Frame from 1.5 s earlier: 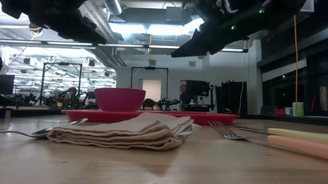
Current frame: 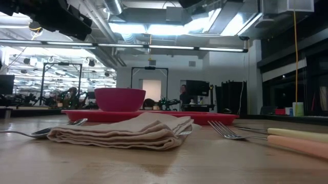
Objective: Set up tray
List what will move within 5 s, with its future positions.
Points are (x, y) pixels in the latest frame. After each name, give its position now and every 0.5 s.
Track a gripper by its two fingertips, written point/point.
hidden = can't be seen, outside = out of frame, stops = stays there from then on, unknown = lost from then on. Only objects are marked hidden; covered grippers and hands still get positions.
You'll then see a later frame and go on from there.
folded beige cloth napkin: (129, 131) (129, 131) (129, 131) (129, 131) (129, 131) (127, 130) (126, 129) (123, 129) (122, 128) (129, 102) (144, 67)
robot's left gripper: (89, 30)/(88, 30) (89, 31)/(88, 30) (89, 31)/(88, 31) (90, 33)/(89, 33) (91, 36)/(91, 36) stops
robot's right gripper: outside/(182, 1) (205, 33)/(181, 34) (183, 76)/(161, 63) (180, 135)/(154, 105) (168, 156)/(145, 121) (164, 147)/(145, 115) (159, 148)/(143, 120) (149, 142)/(137, 122) (144, 136)/(143, 134) (141, 70)/(140, 69) (150, 25)/(149, 24)

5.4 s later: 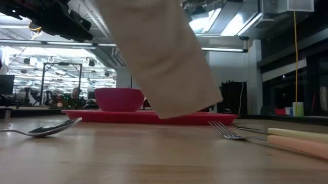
folded beige cloth napkin: (161, 46) (174, 46) (182, 66) (184, 77) (182, 86) (181, 96) (182, 102) (187, 106) (188, 108) stops
robot's left gripper: (90, 37)/(90, 37) (93, 38)/(93, 38) (94, 38)/(93, 37) (96, 39)/(96, 39) (101, 40)/(101, 40) stops
robot's right gripper: outside outside (177, 33)/(177, 32) (186, 49)/(186, 48) (185, 55)/(185, 55) (182, 82)/(182, 82) (189, 92)/(188, 92) (195, 100)/(194, 100) (201, 108)/(199, 107) (200, 106)/(195, 105) (203, 107)/(197, 107)

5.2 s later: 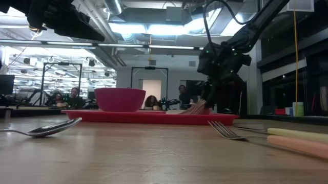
robot's right gripper: (205, 107)/(199, 108) (205, 97)/(200, 97) (205, 96)/(200, 97) (206, 96)/(201, 98) (209, 101)/(203, 102) (210, 102)/(203, 103) (208, 103)/(201, 102) (203, 89)/(197, 89) (198, 83)/(193, 83) (205, 86)/(200, 88) (212, 100)/(207, 102)

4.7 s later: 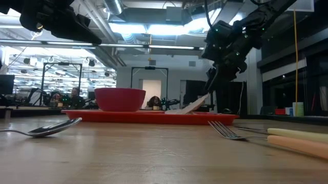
robot's left gripper: (100, 42)/(100, 42) (100, 41)/(100, 41) (100, 41)/(100, 41) (100, 41)/(100, 41) (100, 41)/(100, 41) (100, 41)/(100, 41) (99, 44)/(99, 44) (91, 36)/(91, 36) (91, 36)/(91, 36) (91, 36)/(91, 36) (93, 38)/(93, 38)
robot's right gripper: (208, 92)/(203, 94) (213, 108)/(210, 109) (213, 119)/(211, 120) (206, 117)/(211, 121) (200, 110)/(205, 116) (194, 98)/(197, 104) (193, 70)/(193, 72) (192, 55)/(192, 55) (201, 47)/(201, 48) (218, 42)/(218, 42) (258, 25)/(258, 26)

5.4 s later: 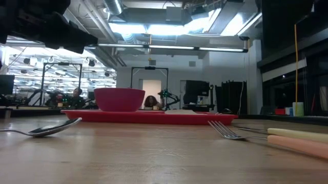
fork with orange handle: (277, 141) (277, 141) (277, 141) (279, 141) (282, 141) (282, 141) (276, 128) (245, 82) (211, 62) (178, 63) (167, 64)
robot's right gripper: (270, 42)/(271, 45) (266, 82)/(273, 86) (262, 116)/(271, 119) (266, 127)/(276, 131) (286, 154)/(293, 152) (284, 154)/(286, 153) (278, 136)/(280, 137) (233, 71)/(233, 73) (191, 62)/(190, 64) (166, 54)/(167, 55) (160, 56)/(161, 58)

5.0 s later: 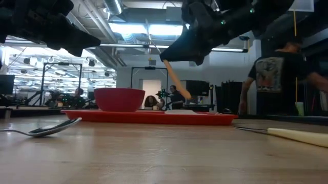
fork with orange handle: (168, 65) (164, 58) (163, 57) (168, 61) (181, 73) (191, 74) (194, 79) (194, 88) (193, 104) (191, 110) (191, 111)
robot's left gripper: (98, 42)/(98, 41) (98, 40)/(98, 40) (98, 25)/(98, 25) (103, 34)/(102, 34) (105, 38)/(104, 38) (105, 40)/(105, 40) stops
robot's right gripper: (160, 56)/(161, 58) (157, 47)/(158, 49) (155, 44)/(156, 45) (163, 51)/(164, 52) (180, 70)/(182, 70) (187, 77)/(189, 78) (187, 65)/(189, 66) (187, 87)/(189, 88) (188, 105)/(189, 106) (186, 110)/(188, 110) (186, 112)/(188, 113)

